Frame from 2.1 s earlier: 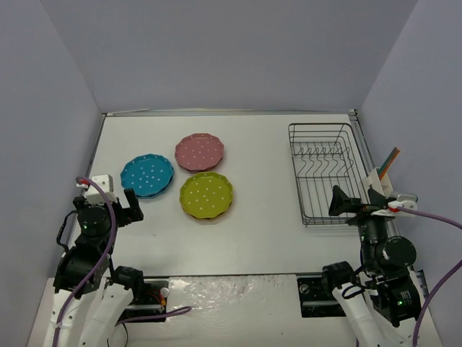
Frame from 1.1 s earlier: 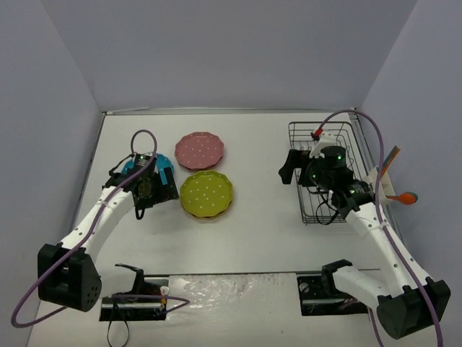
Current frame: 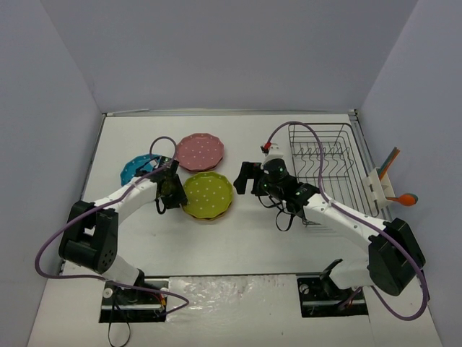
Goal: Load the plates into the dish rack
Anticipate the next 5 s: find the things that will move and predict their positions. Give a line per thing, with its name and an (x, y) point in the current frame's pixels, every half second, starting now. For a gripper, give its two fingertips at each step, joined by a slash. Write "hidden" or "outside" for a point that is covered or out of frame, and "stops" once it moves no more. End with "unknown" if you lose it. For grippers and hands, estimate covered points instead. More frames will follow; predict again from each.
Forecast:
robot's left gripper: (179, 206)/(185, 203) (182, 205)/(185, 203) (181, 206)/(185, 204) (181, 206)/(184, 205) (183, 205)/(184, 204) (183, 199)/(184, 198) (184, 196)/(186, 194) stops
robot's right gripper: (235, 184)/(259, 183) (231, 187)/(254, 187) (227, 189)/(250, 190) (228, 190)/(250, 191) (225, 191)/(247, 192) (220, 191)/(241, 196) (217, 196)/(236, 203) (218, 199)/(237, 208) (216, 196)/(232, 206) (214, 194)/(228, 206) (212, 191)/(225, 203)

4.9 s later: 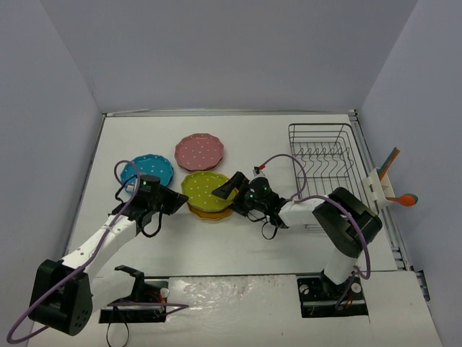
green dotted plate: (209, 191) (206, 190) (204, 194) (203, 199) (231, 163) (297, 149) (348, 140) (349, 140) (350, 140) (351, 141) (350, 145)
robot's left gripper: (186, 198)/(187, 196) (187, 198)/(187, 197) (187, 213)/(187, 212) (184, 221)/(191, 209) (146, 189)/(170, 175) (131, 180)/(161, 177) (136, 187)/(165, 188) (133, 187)/(163, 187) stops
robot's right gripper: (213, 193)/(227, 205) (213, 192)/(224, 202) (220, 197)/(223, 200) (219, 199)/(222, 201) (239, 167)/(243, 167) (337, 121)/(344, 121) (364, 129)/(370, 129) (364, 129)/(370, 128) (364, 129)/(370, 128) (366, 130)/(372, 129) (360, 137)/(366, 136)

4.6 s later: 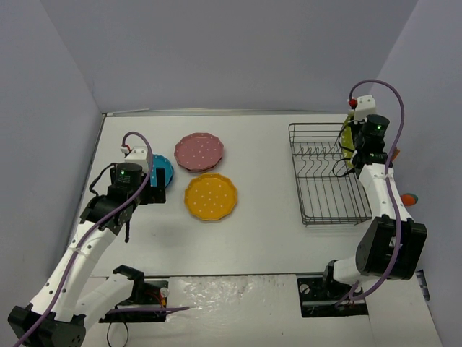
green dotted plate: (350, 142) (350, 146) (349, 150) stops
robot's left gripper: (131, 190)/(161, 190) (130, 190)/(160, 190) (130, 190)/(160, 190) (139, 196)/(167, 193) (165, 218)/(188, 208) (182, 210)/(193, 203) (189, 206)/(190, 204) (185, 209)/(187, 208) (189, 206)/(191, 204) (192, 208)/(194, 206) (194, 207)/(196, 205)
robot's right gripper: (365, 132)/(371, 131) (357, 142)/(362, 142) (352, 138)/(368, 138) (331, 116)/(362, 119) (257, 164)/(281, 161) (239, 192)/(261, 187) (235, 193)/(256, 191) (230, 203)/(250, 206) (222, 204)/(240, 210) (220, 201)/(234, 207) (227, 198)/(235, 203)

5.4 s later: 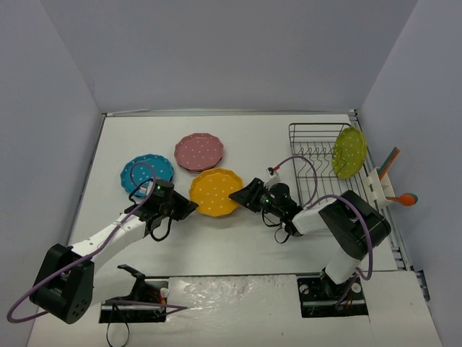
orange dotted plate: (216, 192) (218, 190) (227, 186) (260, 162) (321, 133) (338, 138) (338, 144) (338, 151) (341, 153) stops
robot's left gripper: (195, 206)/(196, 204) (197, 205)/(198, 203) (201, 204)/(205, 199) (177, 193)/(198, 179) (132, 187)/(161, 182) (129, 195)/(158, 191) (128, 195)/(157, 191) (126, 195)/(156, 191) (126, 195)/(155, 190) (124, 202)/(148, 188) (129, 206)/(146, 187)
robot's right gripper: (230, 196)/(235, 199) (231, 194)/(234, 196) (241, 186)/(244, 187) (277, 154)/(282, 153) (345, 133)/(351, 133) (353, 138)/(359, 138) (348, 146)/(353, 146) (341, 149)/(354, 150) (334, 131)/(363, 135) (293, 131)/(318, 132) (269, 161)/(290, 159)

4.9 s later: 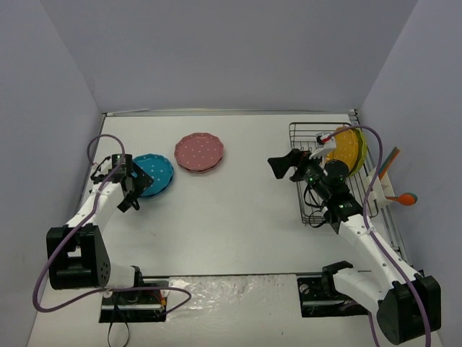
blue dotted plate: (147, 175) (147, 175) (148, 174) (148, 176) (149, 179) stops
robot's left gripper: (129, 205)/(147, 186) (134, 205)/(146, 188) (139, 199)/(144, 189) (139, 196)/(140, 194) (137, 197)/(138, 195) (138, 204)/(139, 201) (141, 208)/(143, 204) (140, 211)/(147, 199) (140, 214)/(149, 196) (141, 209)/(147, 195) (142, 204)/(145, 198)
robot's right gripper: (270, 159)/(291, 157) (268, 167)/(288, 165) (267, 168)/(287, 165) (264, 171)/(284, 168) (260, 173)/(280, 169) (258, 174)/(278, 171) (257, 174)/(277, 170) (256, 175)/(275, 171) (254, 177)/(273, 173) (252, 179)/(271, 174) (251, 180)/(269, 175)

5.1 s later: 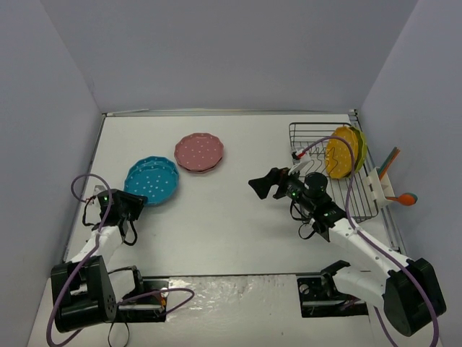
blue dotted plate: (151, 181) (152, 181) (154, 171) (175, 157) (185, 153) (189, 158) (193, 163) (233, 169) (305, 139) (333, 137) (328, 144)
robot's left gripper: (141, 203)/(143, 198) (137, 199)/(139, 195) (137, 183)/(139, 179) (154, 165)/(156, 162) (164, 161)/(166, 158) (167, 165)/(168, 162) (169, 168)/(172, 164) (154, 173)/(169, 163) (122, 194)/(147, 182) (117, 198)/(143, 186) (117, 198)/(143, 186)
robot's right gripper: (250, 181)/(268, 176) (246, 183)/(265, 178) (233, 171)/(251, 166) (211, 161)/(227, 161) (198, 163)/(213, 163) (201, 162)/(207, 161) (208, 163)/(212, 162) (242, 160)/(246, 158) (319, 131)/(326, 129) (343, 133)/(350, 132) (338, 140)/(344, 140)

